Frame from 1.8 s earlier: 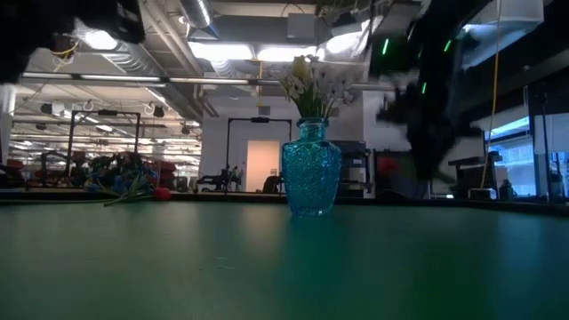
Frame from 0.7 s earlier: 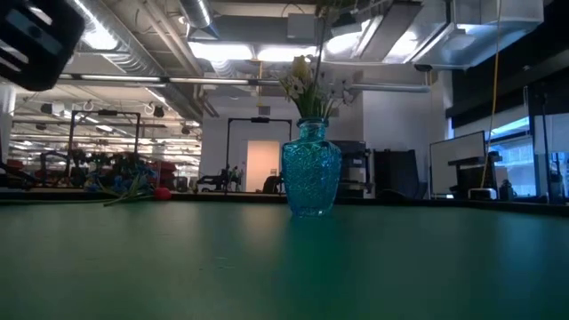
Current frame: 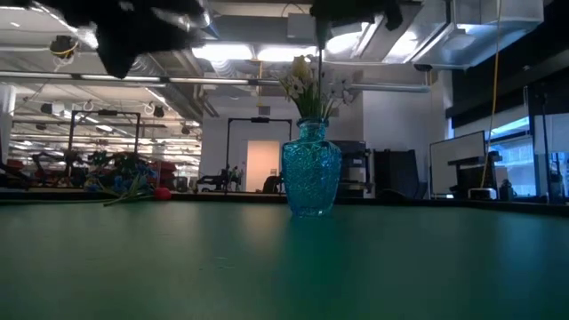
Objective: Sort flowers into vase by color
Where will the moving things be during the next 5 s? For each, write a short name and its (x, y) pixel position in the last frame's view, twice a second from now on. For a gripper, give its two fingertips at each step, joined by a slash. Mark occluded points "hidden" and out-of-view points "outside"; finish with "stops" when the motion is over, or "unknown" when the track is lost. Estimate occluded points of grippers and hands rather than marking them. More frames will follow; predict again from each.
red tulip with green leaves: (320, 64) (301, 55) (293, 55) (287, 55) stops
long-stemmed red tulip: (116, 198) (116, 198) (117, 198) (123, 200) (150, 210) (164, 226) (150, 247) stops
blue flower bunch: (121, 182) (121, 182) (123, 183) (141, 184) (170, 159) (136, 107) (64, 46) (141, 37) hidden (324, 36) (319, 41)
robot's left gripper: (203, 34)/(200, 4) (116, 149)/(130, 151) (129, 176)/(144, 179) (132, 197)/(138, 200) (137, 209)/(138, 209) (108, 131)/(106, 129) outside outside outside outside (165, 91)/(136, 68)
robot's right gripper: (313, 16)/(318, 20) (341, 14)/(350, 31) (348, 14)/(354, 35) (349, 12)/(355, 35) outside/(370, 11) outside/(361, 28) outside/(251, 13) outside outside outside outside

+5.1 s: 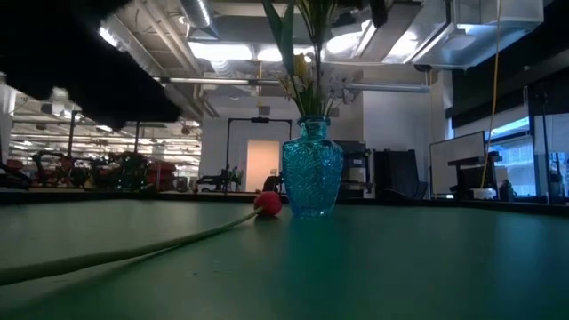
long-stemmed red tulip: (147, 247) (147, 247) (172, 228) (200, 124) hidden hidden hidden hidden hidden hidden (338, 64)
blue flower bunch: (317, 43) (304, 53) (302, 56) (295, 56) (287, 55) (286, 55) (288, 55) (292, 54) (295, 53) (297, 53) (303, 53)
robot's left gripper: (176, 109)/(155, 89) (247, 167)/(262, 161) (260, 220)/(274, 220) (225, 172)/(225, 172) outside outside outside outside outside outside outside
robot's right gripper: outside/(307, 0) (303, 5)/(314, 25) outside outside outside outside outside outside outside outside outside

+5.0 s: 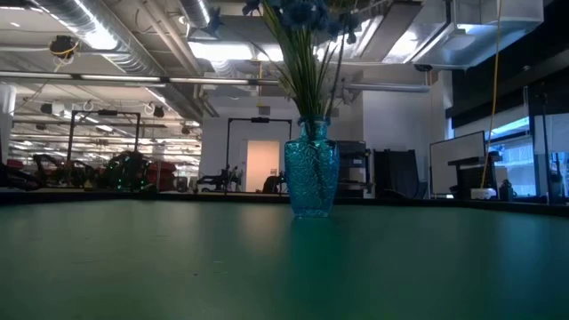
long-stemmed red tulip: (338, 64) (333, 60) (327, 55) (332, 60) (335, 60) (342, 60) stops
blue flower bunch: hidden hidden hidden (96, 188) (147, 13) hidden hidden hidden hidden (376, 24) (343, 35)
robot's right gripper: outside outside outside outside outside/(356, 5) outside outside outside outside outside (326, 5)/(326, 6)

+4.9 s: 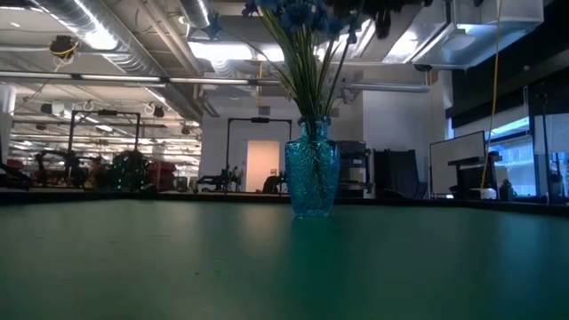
blue flower bunch: (345, 34) (335, 40) (326, 46) (318, 52) stops
robot's left gripper: outside outside outside outside outside (194, 49)/(189, 38) (134, 40)/(120, 29) (129, 33)/(114, 21) (133, 46)/(120, 36) stops
robot's right gripper: outside (316, 30)/(316, 32) (323, 21)/(325, 35) (354, 27)/(357, 48) (407, 26)/(404, 39) (438, 71)/(437, 72) (463, 57)/(462, 58) (447, 85)/(446, 87) (449, 95)/(447, 97) stops

